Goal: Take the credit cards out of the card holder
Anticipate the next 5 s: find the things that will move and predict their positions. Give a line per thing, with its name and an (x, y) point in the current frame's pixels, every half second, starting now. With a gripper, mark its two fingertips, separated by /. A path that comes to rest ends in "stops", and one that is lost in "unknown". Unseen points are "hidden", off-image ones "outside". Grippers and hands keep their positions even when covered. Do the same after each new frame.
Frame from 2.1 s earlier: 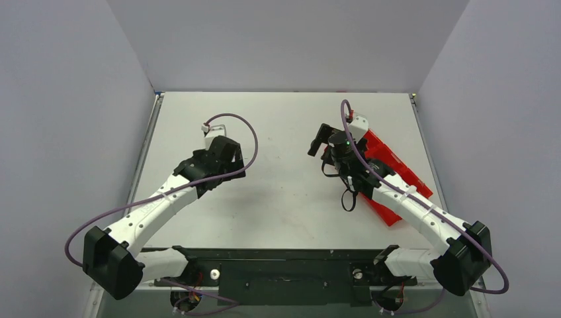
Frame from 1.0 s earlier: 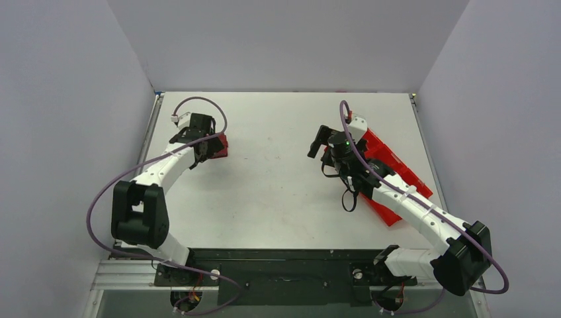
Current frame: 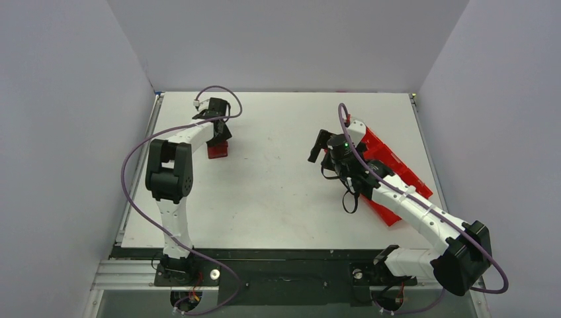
red card holder: (217, 147) (217, 147) (224, 156) (242, 175) (272, 193) (291, 195) (292, 195) stops
left gripper: (230, 138)/(212, 143) (227, 139)/(215, 143) (231, 150)/(223, 153) (248, 170)/(241, 172) (277, 184)/(270, 186) (297, 182)/(285, 185) (286, 179)/(266, 186) (259, 177)/(237, 189) (256, 180)/(232, 192) (258, 182)/(233, 193) (260, 184)/(234, 195)
right gripper: (311, 161)/(328, 168) (311, 163)/(327, 171) (310, 166)/(327, 173) (311, 170)/(327, 177) (315, 176)/(330, 183) (318, 181)/(334, 188) (310, 187)/(324, 192) (295, 190)/(307, 193) (294, 191)/(303, 194) (298, 191)/(304, 193) (300, 187)/(305, 190)

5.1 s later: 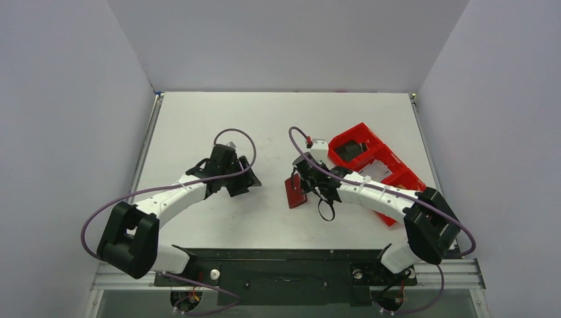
red card holder: (295, 191) (283, 192) (287, 193) stops
left gripper: (260, 184)/(235, 195) (267, 188)/(244, 197) (267, 190)/(249, 198) (267, 192)/(252, 199) (275, 192)/(262, 196) (283, 192)/(272, 194) (287, 191)/(277, 193) (290, 191)/(281, 192) (290, 185)/(281, 186) (270, 187)/(263, 189) (269, 187)/(263, 189)
right gripper: (301, 186)/(305, 189) (292, 185)/(296, 188) (301, 188)/(305, 191) (309, 191)/(314, 193) (307, 192)/(312, 194) (305, 193)/(310, 195) (306, 190)/(312, 193) (309, 186)/(315, 189) (308, 183)/(314, 187) (289, 178)/(297, 182) (283, 184)/(292, 187)

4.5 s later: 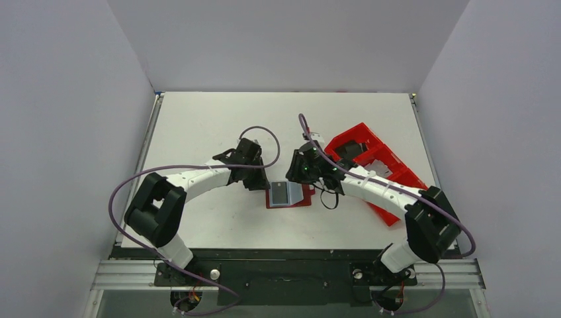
right gripper: (288, 177)/(296, 182) (283, 184)/(292, 187) (281, 187)/(289, 189) (279, 188)/(287, 191) (277, 185)/(288, 191) (284, 185)/(291, 192) (285, 187)/(290, 192) stops

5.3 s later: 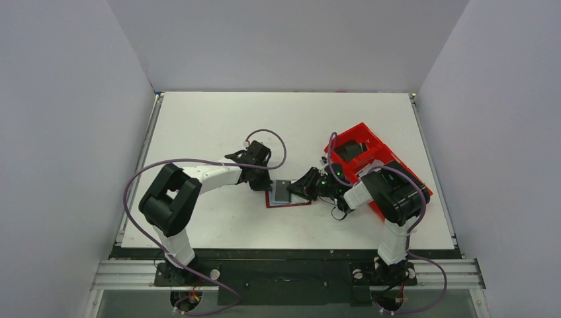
black credit card: (283, 191) (283, 191) (283, 191) (284, 191) (287, 191) (292, 191) (296, 191) (300, 191) (301, 189) (300, 183) (292, 168)
left gripper: (270, 188)/(265, 190) (270, 188)/(265, 190) (270, 188)/(265, 190) (270, 188)/(265, 190) (270, 188)/(265, 190) (270, 188)/(265, 190) (270, 188)/(265, 190) (270, 188)/(265, 190) (268, 187)/(263, 189) (270, 183)/(263, 186) (279, 167)/(272, 174)
right gripper: (288, 186)/(290, 191) (288, 186)/(290, 190) (288, 185)/(289, 189) (289, 186)/(291, 189) (293, 186)/(295, 189) (298, 187)/(299, 190) (302, 187)/(304, 189) (306, 186)/(308, 189) (306, 183)/(308, 186) (305, 177)/(307, 180) (298, 162)/(299, 165)

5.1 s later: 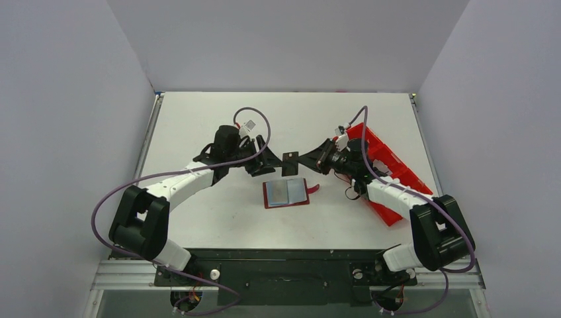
black credit card: (290, 163) (287, 162) (288, 160) (294, 159) (299, 159) (325, 154) (348, 150) stops
left gripper: (281, 162)/(274, 171) (285, 161)/(281, 167) (287, 160)/(284, 163) (286, 162)/(282, 168) (286, 164)/(281, 172) (277, 171)/(268, 177) (270, 177)/(258, 183) (270, 177)/(258, 183) (270, 177)/(257, 183) (269, 177)/(257, 183) (261, 177)/(247, 183)
right gripper: (296, 158)/(297, 161) (289, 154)/(291, 159) (287, 150)/(289, 158) (294, 151)/(296, 157) (301, 152)/(303, 156) (329, 150)/(332, 153) (355, 147)/(358, 151) (354, 140)/(359, 147) (352, 134)/(359, 143) (351, 131)/(359, 140) (324, 149)/(333, 156)

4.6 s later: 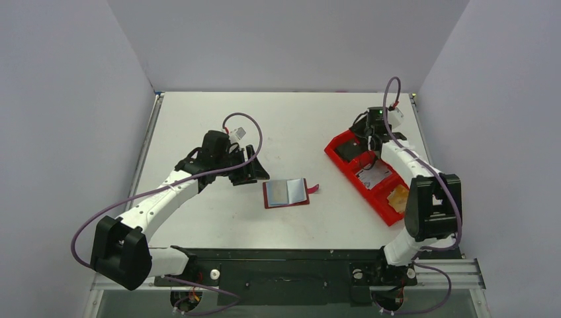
left gripper: (269, 177)/(257, 183) (258, 176)/(243, 183) (246, 175)/(229, 184) (246, 175)/(228, 184) (246, 176)/(229, 184) (255, 180)/(241, 187) (267, 185)/(256, 190) (273, 188)/(265, 192) (272, 190)/(265, 192) (276, 189)/(269, 190) (285, 185)/(278, 186)
right gripper: (350, 129)/(359, 139) (314, 157)/(324, 163) (278, 185)/(289, 187) (273, 192)/(284, 193) (273, 194)/(284, 195) (275, 193)/(285, 194) (277, 191)/(286, 193) (278, 191)/(287, 193) (278, 191)/(288, 194) (282, 189)/(293, 193) (292, 186)/(302, 190)

